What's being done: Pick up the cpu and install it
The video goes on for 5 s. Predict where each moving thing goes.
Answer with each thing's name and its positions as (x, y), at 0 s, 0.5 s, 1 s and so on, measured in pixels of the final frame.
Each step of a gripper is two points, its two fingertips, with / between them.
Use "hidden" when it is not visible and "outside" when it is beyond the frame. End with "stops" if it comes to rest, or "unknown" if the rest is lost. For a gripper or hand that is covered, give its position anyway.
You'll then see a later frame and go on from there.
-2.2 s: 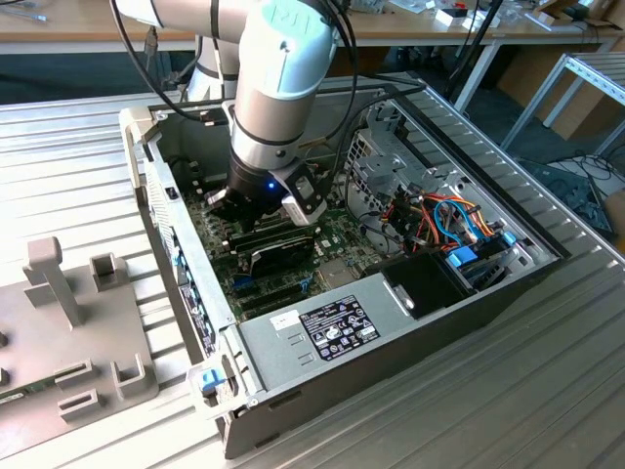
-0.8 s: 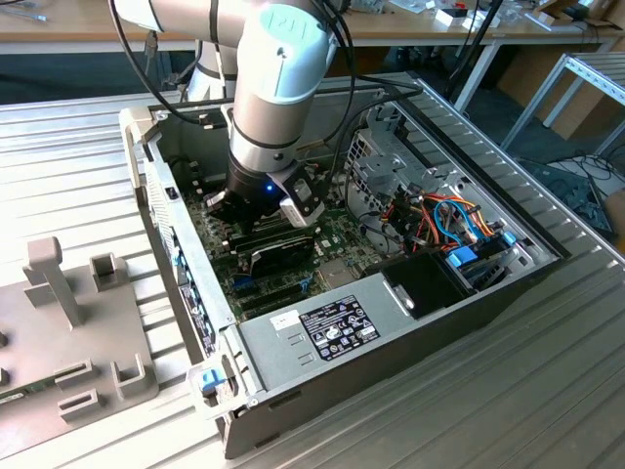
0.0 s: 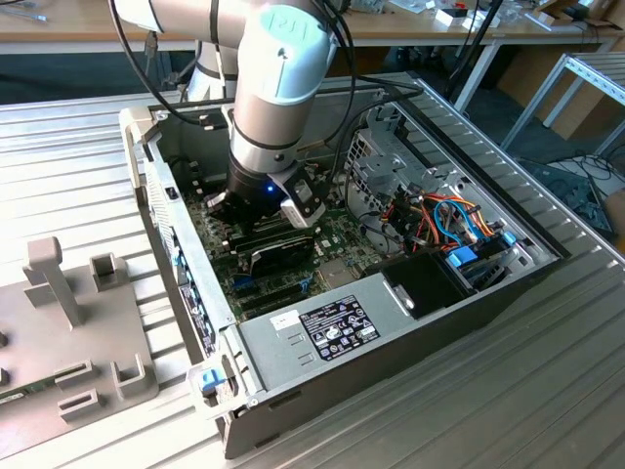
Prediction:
gripper: (248, 227)/(248, 227) (248, 225)/(248, 225) (249, 218)/(249, 219) (250, 211)/(250, 211) (252, 201)/(252, 201) (253, 193)/(253, 193) (254, 192)/(253, 192) (256, 191)/(255, 192) (267, 191)/(267, 191) (272, 186)/(272, 186) (270, 182)/(270, 182)

